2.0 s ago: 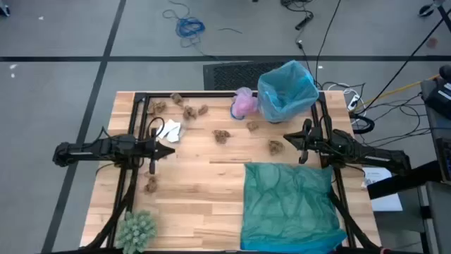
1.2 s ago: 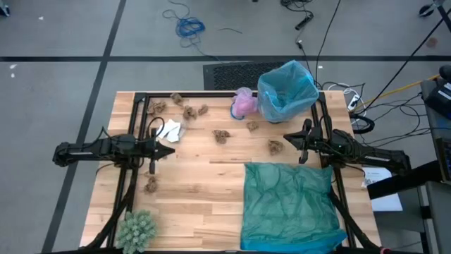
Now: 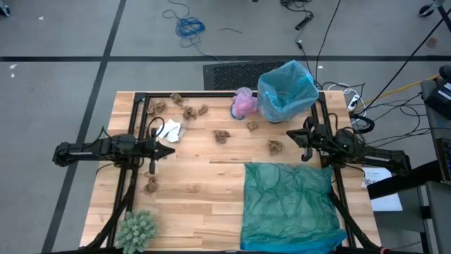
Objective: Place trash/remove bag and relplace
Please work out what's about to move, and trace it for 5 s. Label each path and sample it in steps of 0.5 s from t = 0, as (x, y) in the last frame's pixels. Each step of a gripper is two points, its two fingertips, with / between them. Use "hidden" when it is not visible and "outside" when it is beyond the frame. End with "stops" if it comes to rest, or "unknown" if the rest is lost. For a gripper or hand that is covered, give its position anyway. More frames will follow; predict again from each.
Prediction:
crumpled brown paper: (276, 147) (276, 147) (276, 147) (276, 147) hidden hidden (252, 138) (273, 103) (285, 99) (286, 103) (285, 104)
robot's left gripper: (176, 152)/(176, 153) (176, 151)/(176, 152) (176, 150)/(176, 151) (176, 150)/(176, 151) (176, 150)/(176, 151) (176, 150)/(176, 151) (176, 149)/(176, 150) (175, 143)/(175, 144) (170, 131)/(170, 131) stops
robot's right gripper: (287, 132)/(287, 132) (296, 126)/(296, 126) (284, 132)/(284, 132) (275, 148)/(279, 143) (275, 147)/(280, 141) (276, 148)/(277, 147) (258, 142)/(258, 142) (279, 93)/(279, 93) (287, 87)/(290, 85) (258, 90)/(264, 82) (238, 98)/(241, 88)

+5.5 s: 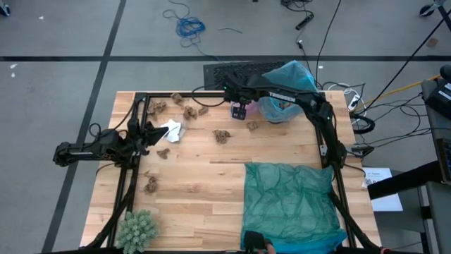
pink plastic bag: (244, 104) (244, 104) (245, 105) (239, 97) (263, 63) (282, 77) (286, 91) (287, 92) stops
robot's right gripper: (238, 108)/(242, 95) (242, 109)/(246, 97) (245, 110)/(245, 109) (240, 101)/(240, 101) (275, 68)/(275, 68) (277, 74)/(277, 74) (282, 91)/(282, 91) (282, 95)/(287, 92) (276, 85)/(284, 81) (283, 89)/(283, 89) (284, 100)/(284, 100)

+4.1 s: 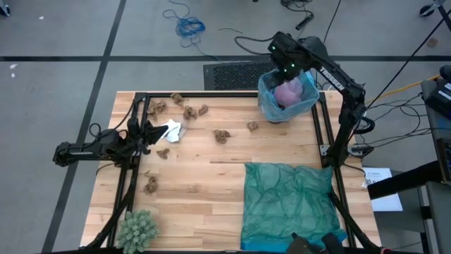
robot's right gripper: (276, 82)/(282, 79) (285, 93)/(285, 93) (283, 97)/(283, 97) (283, 85)/(283, 85) (288, 94)/(288, 94) (286, 100)/(286, 100) (286, 100)/(286, 100) (285, 101)/(285, 101) (287, 89)/(287, 89) (267, 88)/(267, 88) (249, 112)/(251, 106)

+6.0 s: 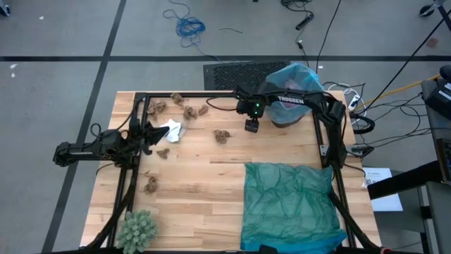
small crumpled brown paper: hidden hidden (251, 127) (256, 82) (277, 76) hidden hidden hidden hidden hidden hidden
crumpled brown paper: (221, 136) (221, 136) (221, 136) (221, 136) (221, 136) (221, 136) (221, 136) (221, 136) (221, 136) (221, 135) (233, 89)
robot's right gripper: (250, 126)/(252, 118) (252, 126)/(254, 121) (251, 128)/(251, 128) (259, 82)/(259, 82) (277, 81)/(277, 81) (274, 83)/(278, 80) (251, 105)/(253, 98) (223, 130)/(226, 121) (217, 142)/(220, 131) (220, 139)/(221, 139) (237, 93)/(238, 93)

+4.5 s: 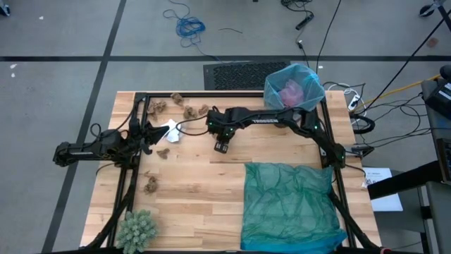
pink plastic bag: (291, 95) (291, 95) (291, 95) (291, 95) (291, 95) (291, 95) (291, 95) (291, 95) (291, 95) (289, 96) (273, 103)
bin with blue liner: (292, 95) (292, 95) (292, 95) (292, 95) (292, 95) (292, 95) (292, 95) (292, 95) (292, 95) (290, 96) (271, 103)
crumpled brown paper: (221, 135) (233, 89) (284, 80) (288, 99) (287, 101) (286, 100) (286, 100) (286, 100) (286, 100) (284, 102) (266, 111)
robot's left gripper: (171, 129)/(171, 129) (171, 128)/(171, 128) (169, 126)/(169, 126) (164, 121)/(164, 121) (163, 120)/(163, 120) (163, 120)/(163, 120) (166, 112)/(166, 112) (175, 121)/(175, 121) (185, 112)/(186, 113) (180, 104)/(180, 104) (178, 104)/(178, 104)
robot's right gripper: (220, 139)/(221, 139) (237, 93)/(238, 93) (287, 73)/(287, 73) (282, 91)/(288, 88) (236, 87)/(241, 79) (201, 108)/(205, 101) (214, 108)/(217, 100) (256, 68)/(260, 63) (289, 73)/(289, 72) (280, 88)/(280, 88) (252, 106)/(252, 106)

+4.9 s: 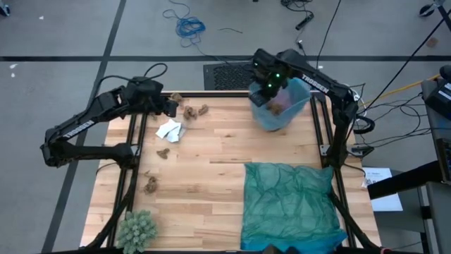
pink plastic bag: (280, 99) (256, 109) (253, 107) stops
bin with blue liner: (279, 99) (255, 108) stops
crumpled brown paper: (274, 108) (249, 116) stops
crumpled brown paper: (190, 113) (190, 113) (190, 113) hidden hidden (187, 104) hidden hidden (195, 91) (214, 68) (241, 76)
robot's left gripper: (178, 104)/(178, 104) (181, 105)/(181, 105) (185, 107)/(189, 109) (186, 113)/(192, 116) (191, 109)/(193, 111) (190, 99)/(190, 99) (187, 101)/(192, 103) (186, 105)/(189, 107) (192, 94)/(192, 94) (212, 72)/(212, 72) (238, 91)/(239, 91)
robot's right gripper: (259, 104)/(259, 104) (240, 98)/(240, 98) (257, 65)/(257, 65) (266, 54)/(266, 54) stops

